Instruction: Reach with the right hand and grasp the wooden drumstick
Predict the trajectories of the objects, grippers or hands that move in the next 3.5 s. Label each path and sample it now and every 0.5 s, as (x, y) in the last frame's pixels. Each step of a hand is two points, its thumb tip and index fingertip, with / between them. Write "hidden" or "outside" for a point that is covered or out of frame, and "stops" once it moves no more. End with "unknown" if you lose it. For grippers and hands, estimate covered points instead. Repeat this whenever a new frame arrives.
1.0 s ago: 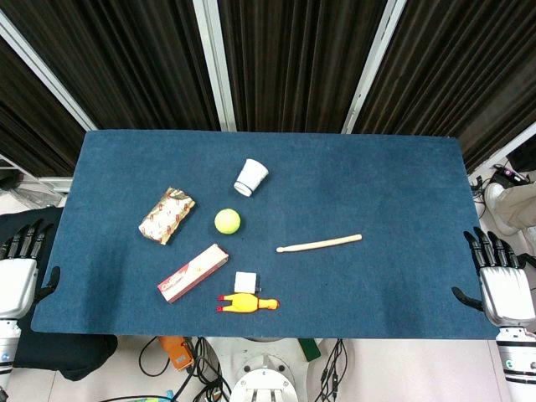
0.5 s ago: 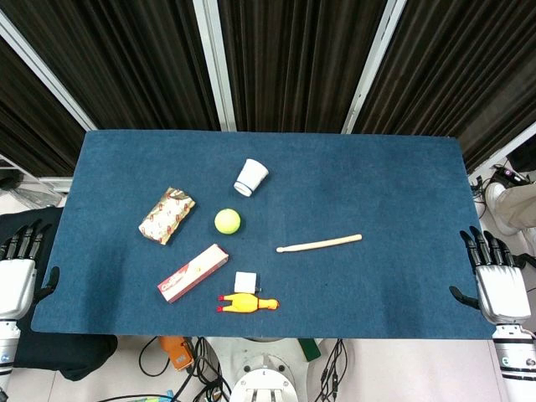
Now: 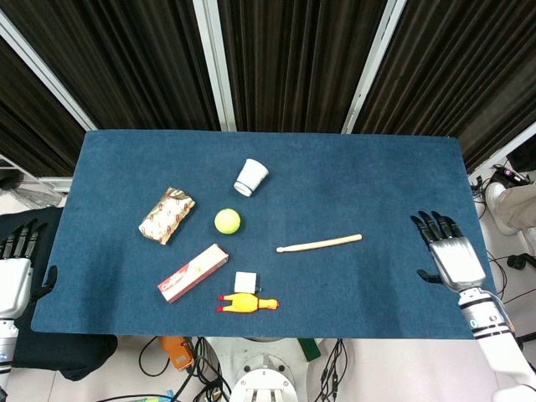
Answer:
right robot hand: (419, 271)/(412, 217) (347, 257)/(322, 212) (331, 254)/(313, 225) (318, 250)/(305, 231) (317, 253)/(308, 239) (315, 250)/(307, 240) (311, 249)/(304, 237) (307, 247)/(301, 235)

